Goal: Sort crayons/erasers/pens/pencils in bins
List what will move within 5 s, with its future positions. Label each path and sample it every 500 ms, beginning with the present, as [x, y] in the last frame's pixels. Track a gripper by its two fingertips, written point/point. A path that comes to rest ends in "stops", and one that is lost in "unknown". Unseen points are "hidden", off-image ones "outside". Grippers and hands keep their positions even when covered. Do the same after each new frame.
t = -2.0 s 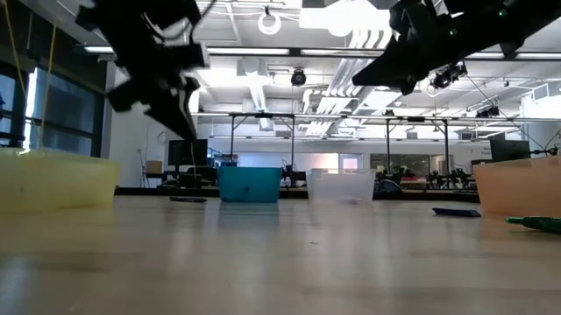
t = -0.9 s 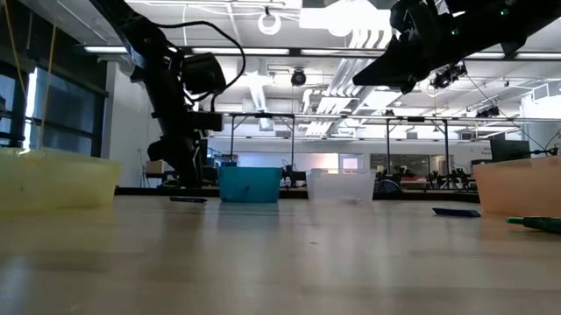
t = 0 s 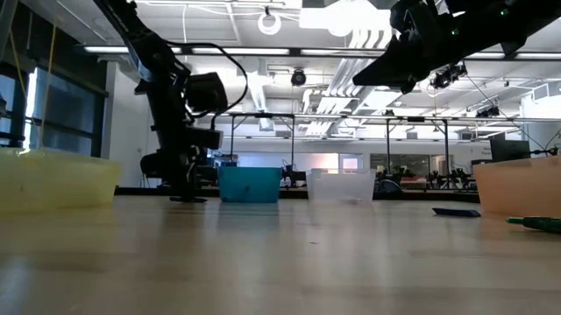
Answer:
black pen: [188, 199] [179, 200] [182, 195] [266, 126] [321, 70] [333, 35] [337, 19] [340, 12] [389, 6] [474, 112] [531, 144]
robot's left gripper: [188, 198]/[185, 201] [178, 200]/[177, 201] [187, 191]/[186, 191] [255, 156]/[254, 156] [330, 38]/[330, 37] [335, 18]/[335, 16] [336, 11]/[336, 10] [337, 14]/[337, 9] [325, 20]/[323, 9] [310, 62]/[311, 58] [295, 60]/[295, 59]
robot's right gripper: [354, 80]/[354, 80] [354, 80]/[354, 80] [354, 81]/[354, 81] [367, 101]/[367, 101] [355, 58]/[355, 58] outside/[342, 12] outside outside outside [448, 99]/[448, 99] [514, 148]/[514, 149]

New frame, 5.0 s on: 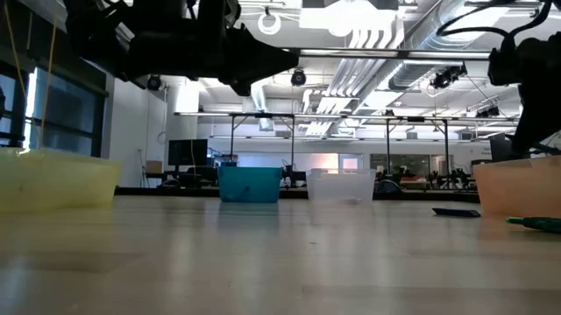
robot's left gripper: [295, 60]/[295, 59] [294, 71]/[294, 71] [291, 79]/[291, 79] [291, 79]/[292, 78] [277, 71]/[277, 70] [264, 84]/[264, 84] [259, 74]/[259, 74] [256, 71]/[255, 70] [253, 69]/[252, 68] [253, 89]/[253, 85] [279, 114]/[277, 104]
robot's right gripper: [514, 148]/[514, 149] [516, 167]/[516, 167] [523, 186]/[525, 185] [511, 151]/[516, 150] [450, 104]/[452, 112] [430, 140]/[436, 143] [439, 189]/[450, 183] [434, 216]/[442, 210] [439, 214]/[441, 211] [428, 173]/[429, 173] [446, 164]/[449, 164]

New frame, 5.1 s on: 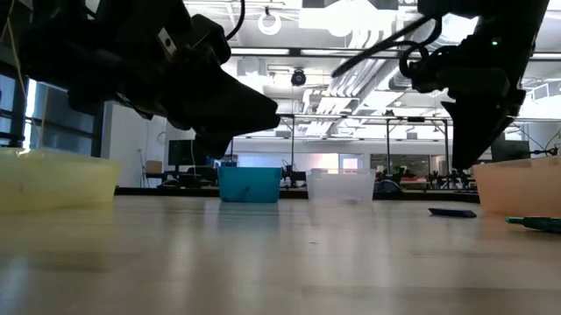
dark blue eraser: [452, 213] [452, 213] [452, 213] [451, 213] [436, 197] [408, 151] [384, 98] [371, 88] [364, 81] [365, 82] [361, 99]
robot's left gripper: [281, 118]/[278, 109] [278, 118]/[276, 109] [278, 117]/[275, 108] [277, 116]/[275, 107] [282, 116]/[281, 106] [300, 118]/[301, 97] [326, 81]/[326, 43] [325, 94]/[330, 55] [346, 103]/[353, 67] [353, 87]/[355, 73] [353, 83]/[354, 82]
robot's right gripper: [455, 166]/[459, 166] [450, 180]/[461, 177] [442, 200]/[454, 195] [448, 220]/[460, 217] [450, 215]/[452, 214] [404, 141]/[402, 140] [390, 100]/[388, 100] [379, 90]/[376, 90] [372, 84]/[369, 83] [372, 85]/[370, 84] [369, 82]/[366, 81]

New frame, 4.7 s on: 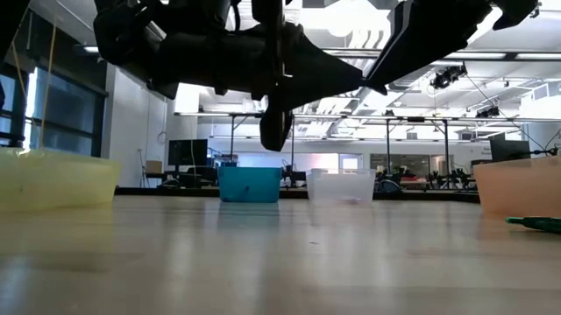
dark blue eraser: [366, 82] [359, 109] [268, 117] [178, 126] [112, 130] [82, 128] [59, 126] hidden hidden hidden hidden
robot's left gripper: [353, 83]/[355, 77] [347, 104]/[348, 103] [301, 95]/[302, 95] [195, 90]/[195, 89] [112, 130]/[111, 130] [85, 128]/[85, 128] [60, 130]/[60, 130] [66, 161]/[66, 161] [67, 163]/[68, 165] [99, 139]/[100, 139] [221, 69]/[221, 68]
robot's right gripper: [372, 84]/[369, 83] [377, 80]/[371, 79] [423, 68]/[417, 68] [401, 72]/[401, 72] [393, 77]/[393, 77] stops

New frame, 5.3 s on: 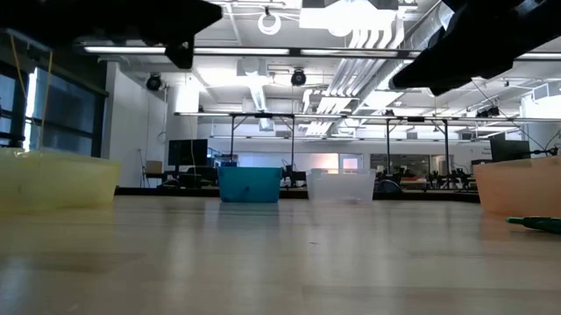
green pen: [540, 224] [540, 224] [540, 224] [540, 224] [540, 224] [539, 224] [528, 210] [465, 166] [374, 144] [342, 163] hidden
robot's left gripper: [227, 17]/[226, 17] [203, 31]/[203, 31] [200, 28]/[200, 28] [201, 31]/[201, 31] [201, 31]/[201, 31] [201, 31]/[201, 30] [203, 33]/[203, 33] [210, 25]/[210, 25] [212, 30]/[212, 29] stops
robot's right gripper: [396, 80]/[396, 80] [394, 87]/[394, 87] [420, 89]/[420, 89] [455, 109]/[456, 114] [521, 167]/[523, 168] outside outside [444, 149]/[445, 151] [334, 130]/[337, 132] [323, 148]/[326, 149] [329, 176]/[331, 176]

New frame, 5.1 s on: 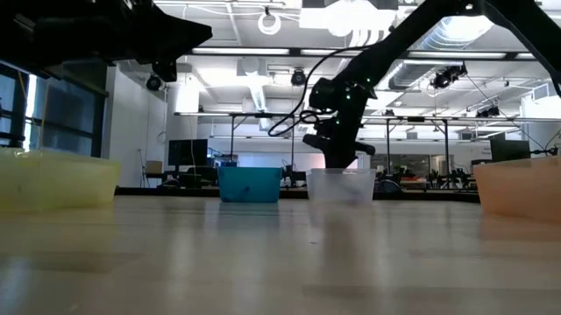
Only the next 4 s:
robot's left gripper: [212, 32]/[212, 31] [213, 37]/[213, 37] [214, 43]/[214, 43] [197, 43]/[197, 43] [181, 51]/[181, 51] [157, 34]/[157, 34] [148, 48]/[148, 48] [151, 63]/[151, 63] [151, 66]/[151, 66]
robot's right gripper: [329, 176]/[332, 177] [328, 169]/[336, 169] [315, 128]/[316, 128] [365, 96]/[365, 96] [406, 87]/[406, 87] [425, 69]/[425, 69] [426, 76]/[426, 76] [424, 87]/[424, 87] [423, 100]/[423, 100]

